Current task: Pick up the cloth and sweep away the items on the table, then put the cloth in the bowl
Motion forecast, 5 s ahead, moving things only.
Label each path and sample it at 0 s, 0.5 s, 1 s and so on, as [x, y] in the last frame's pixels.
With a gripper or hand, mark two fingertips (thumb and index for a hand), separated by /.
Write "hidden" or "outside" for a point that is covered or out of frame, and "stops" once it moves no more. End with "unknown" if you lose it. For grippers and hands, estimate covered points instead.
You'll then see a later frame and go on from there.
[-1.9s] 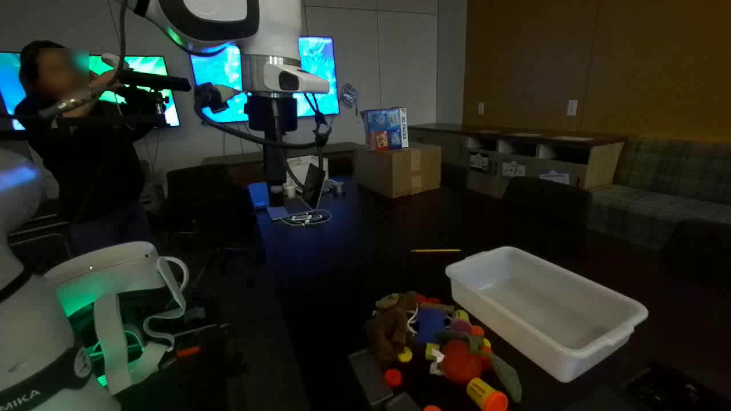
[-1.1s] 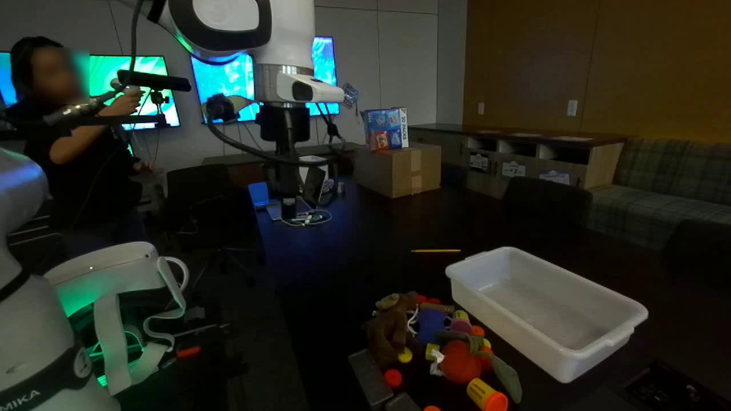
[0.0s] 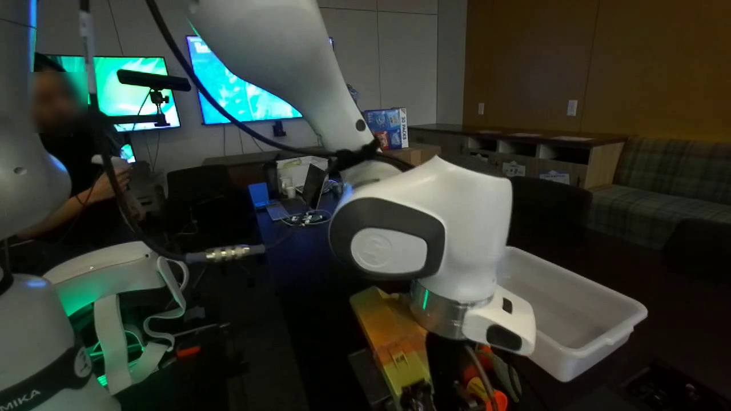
white VR controller: [110, 162] [105, 180] [110, 193] [102, 188] hidden hidden hidden hidden [83, 125] [94, 150] [97, 164]
human hand on the left: [121, 163]/[131, 169] [114, 185]/[124, 192] [118, 199]/[127, 204] [110, 194]/[119, 199] outside outside outside [62, 99]/[72, 103] [90, 133]/[102, 138] [97, 157]/[109, 162] [99, 170]/[109, 175]
gripper: outside/[414, 386] outside outside outside outside outside outside outside outside outside outside

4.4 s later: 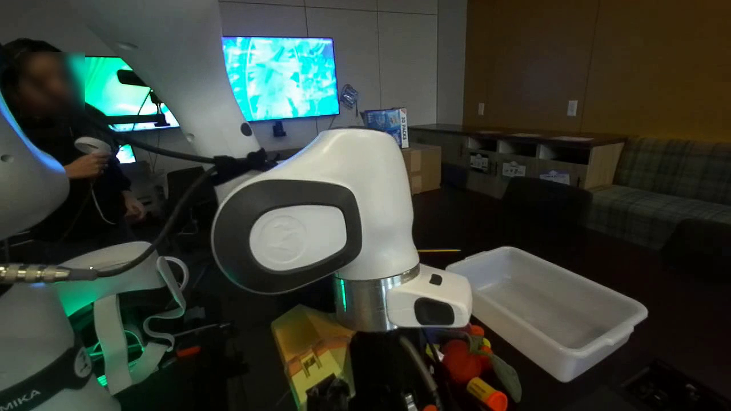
white cloth: hidden hidden hidden hidden hidden [352, 399] [320, 357] [306, 319] [319, 303] [352, 305] [414, 311]
brown teddy bear: hidden hidden hidden [391, 326] hidden hidden [399, 301] [393, 299] stops
white VR controller: [94, 147] [97, 161] [99, 175] [107, 184] [135, 174] [163, 165] [187, 159] [183, 141] [138, 107] [87, 61] [89, 68]
human hand on the left: [97, 154]/[108, 160] [98, 168]/[109, 173] [100, 181]/[109, 186] [106, 190]/[115, 194] [134, 179]/[143, 183] [161, 170]/[169, 174] [183, 166]/[191, 170] [183, 148]/[191, 151] [140, 112]/[149, 116] [92, 67]/[102, 72] [94, 72]/[104, 78]
human hand on the right: [144, 209]/[142, 219] [143, 210]/[141, 220] [142, 211]/[140, 222] [143, 211]/[140, 222] [147, 206]/[146, 216] [155, 203]/[153, 212] [163, 199]/[160, 209] [166, 196]/[163, 206] [164, 198]/[161, 207] [161, 200]/[158, 209] [158, 202]/[154, 211]
gripper: outside outside outside outside outside outside [339, 366]/[340, 366] [320, 308]/[320, 308] [334, 280]/[335, 279] [356, 272]/[356, 272] [389, 251]/[390, 250]

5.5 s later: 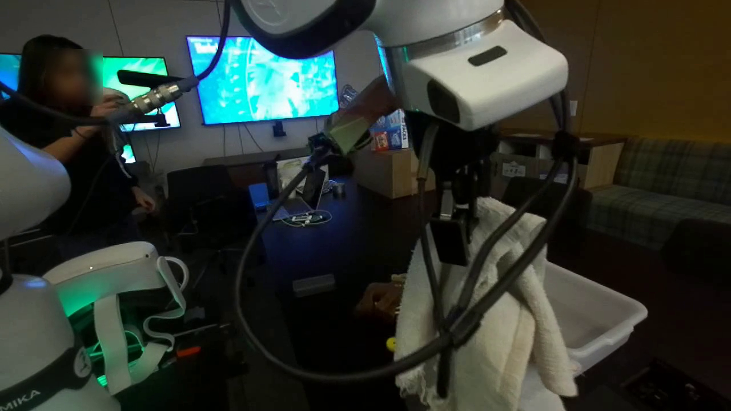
white cloth: [484, 316] [465, 373] [421, 404] [408, 405] [404, 403] [401, 400] [404, 400] [406, 399] [403, 399] [402, 403] hidden
grey block: [413, 388] [413, 388] [413, 388] [411, 385] [407, 379] [402, 372] [398, 367] hidden hidden hidden hidden
red disc: hidden [399, 364] hidden [399, 364] [397, 359] [395, 353] [393, 349] hidden hidden hidden hidden
white VR controller: [114, 99] [119, 147] [125, 168] [129, 176] [128, 170] [126, 163] [128, 157] [134, 164] [137, 181] [133, 187] [130, 188]
human hand on the left: [117, 102]/[126, 107] [122, 151]/[131, 157] [122, 171]/[131, 177] [126, 181]/[136, 187] [127, 175]/[137, 180] [128, 168]/[138, 173] [130, 162]/[139, 166] [137, 169]/[147, 174] [140, 185]/[150, 190] [134, 192]/[144, 197] [130, 193]/[139, 198]
gripper: [473, 244]/[473, 243] [473, 357]/[474, 356] outside outside outside outside outside outside/[439, 402] outside/[435, 401] outside outside

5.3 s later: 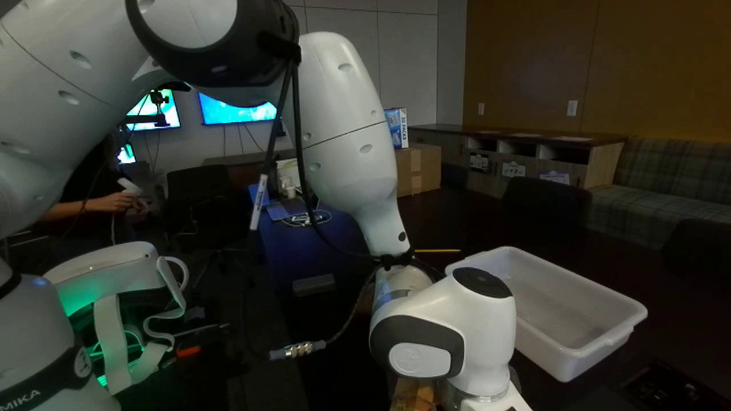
white cloth: hidden [395, 395] [391, 361] [351, 308] [336, 280] [339, 272] [339, 291] [370, 338] [441, 378] [487, 396] [498, 394]
brown teddy bear: [392, 298] hidden [392, 298] [396, 284] [388, 279] [388, 279] [388, 279] hidden [386, 277] stops
blue face mask: hidden hidden [427, 316] [413, 303] [402, 304] [402, 304] [402, 304] [402, 304] hidden [402, 304] [402, 304]
grey block: [313, 284] [313, 284] [313, 284] [308, 281] [296, 274] stops
white VR controller: [129, 187] [157, 174] [182, 168] [192, 157] [191, 143] [147, 120] [120, 122] [131, 143] [150, 160] [166, 174] [181, 176]
human hand on the left: [128, 193]/[137, 198] [156, 180]/[165, 183] [184, 172]/[193, 176] [196, 163]/[204, 166] [194, 147]/[202, 150] [150, 125]/[159, 129] [121, 130]/[132, 135] [134, 148]/[144, 152] [156, 165]/[166, 168] [172, 178]/[183, 181] [187, 181]/[197, 182]
human hand on the right: [148, 209]/[145, 218] [152, 204]/[148, 213] outside outside [158, 194]/[154, 202] [161, 196]/[158, 205] [161, 200]/[157, 209] [155, 204]/[152, 213] [146, 209]/[143, 218] [143, 211]/[139, 220] outside
gripper: outside outside [393, 389]/[394, 382] [358, 329]/[357, 324] [342, 298]/[341, 294] [348, 287]/[347, 282] [335, 308]/[333, 302] [371, 378]/[370, 368] outside/[453, 408] outside outside

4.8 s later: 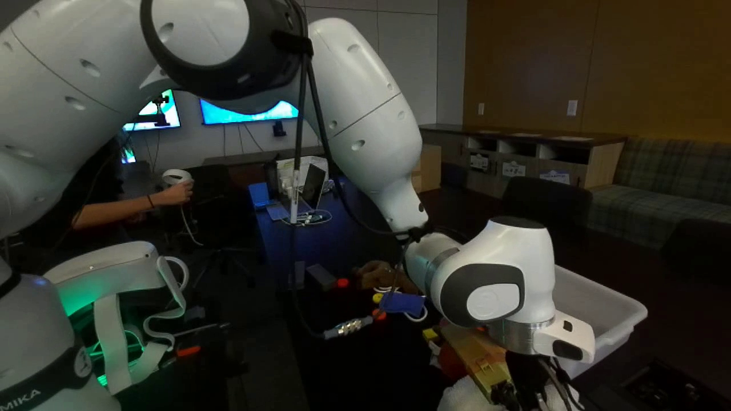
white cloth: [500, 401] [494, 385] [469, 357] [436, 327] [403, 300] [388, 284] [410, 293] [454, 319] [500, 360] [520, 372] [505, 362]
brown teddy bear: [386, 277] [386, 277] [386, 277] [382, 274] [373, 264] [368, 257] stops
red plush tomato: [458, 360] [443, 351] [423, 331] hidden hidden hidden hidden [383, 268] stops
orange disc: [379, 315] [379, 315] [379, 315] [372, 311] hidden hidden [347, 297] stops
white VR controller: [177, 178] [188, 173] [196, 164] [203, 157] [204, 151] [190, 134] [176, 132] [175, 151] [187, 167] [197, 174] [200, 174]
human hand on the left: [183, 183]/[193, 185] [193, 177]/[203, 179] [199, 167]/[208, 169] [204, 161]/[213, 162] [207, 154]/[215, 155] [193, 138]/[202, 138] [179, 135]/[188, 137] [178, 154]/[188, 157] [191, 169]/[201, 172] [202, 178]/[211, 179] [204, 177]/[213, 178]
gripper: outside [515, 405]/[508, 397] [485, 374]/[480, 368] [450, 343]/[448, 338] [410, 315]/[409, 312] [390, 296]/[389, 293] [411, 293]/[410, 289] [466, 333]/[464, 328] [518, 385]/[515, 379] [541, 396]/[537, 389] [527, 381]/[522, 374]

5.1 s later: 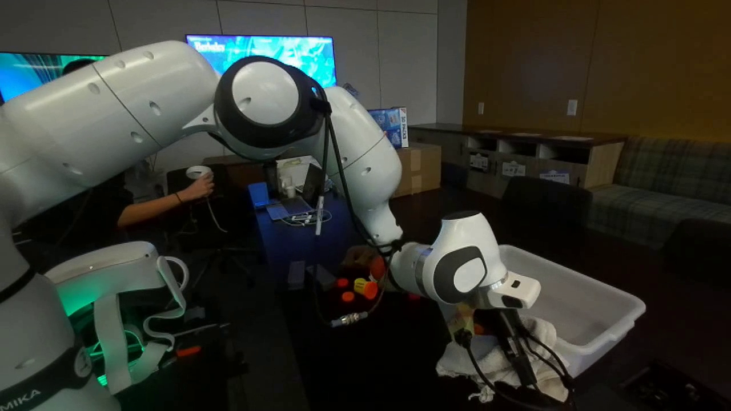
white cloth: [503, 361] [468, 335] [433, 307] [406, 286] [409, 271] [445, 281] [475, 335] [432, 370] [367, 343] [335, 295] [332, 269]
orange disc: [475, 329] hidden hidden hidden hidden hidden hidden hidden [418, 277] stops
white VR controller: [200, 174] [203, 167] [214, 164] [215, 155] [190, 132] [172, 138] [151, 149] [156, 150] [175, 147] [192, 142] [199, 138]
human hand on the left: [204, 177]/[214, 178] [208, 172]/[217, 173] [218, 167]/[227, 168] [218, 157]/[227, 159] [194, 135]/[202, 134] [177, 140]/[186, 141] [155, 152]/[164, 154] [159, 154]/[169, 156] [179, 151]/[188, 152] [197, 145]/[205, 145] [203, 142]/[211, 142]
gripper: [522, 378]/[518, 372] [486, 350]/[482, 345] [450, 319]/[447, 315] [417, 297]/[414, 293] [415, 279]/[413, 275] [457, 284]/[454, 280] [503, 349]/[498, 342] [457, 405]/[454, 397] [377, 358]/[375, 353] [343, 302]/[342, 299] [346, 274]/[344, 271]

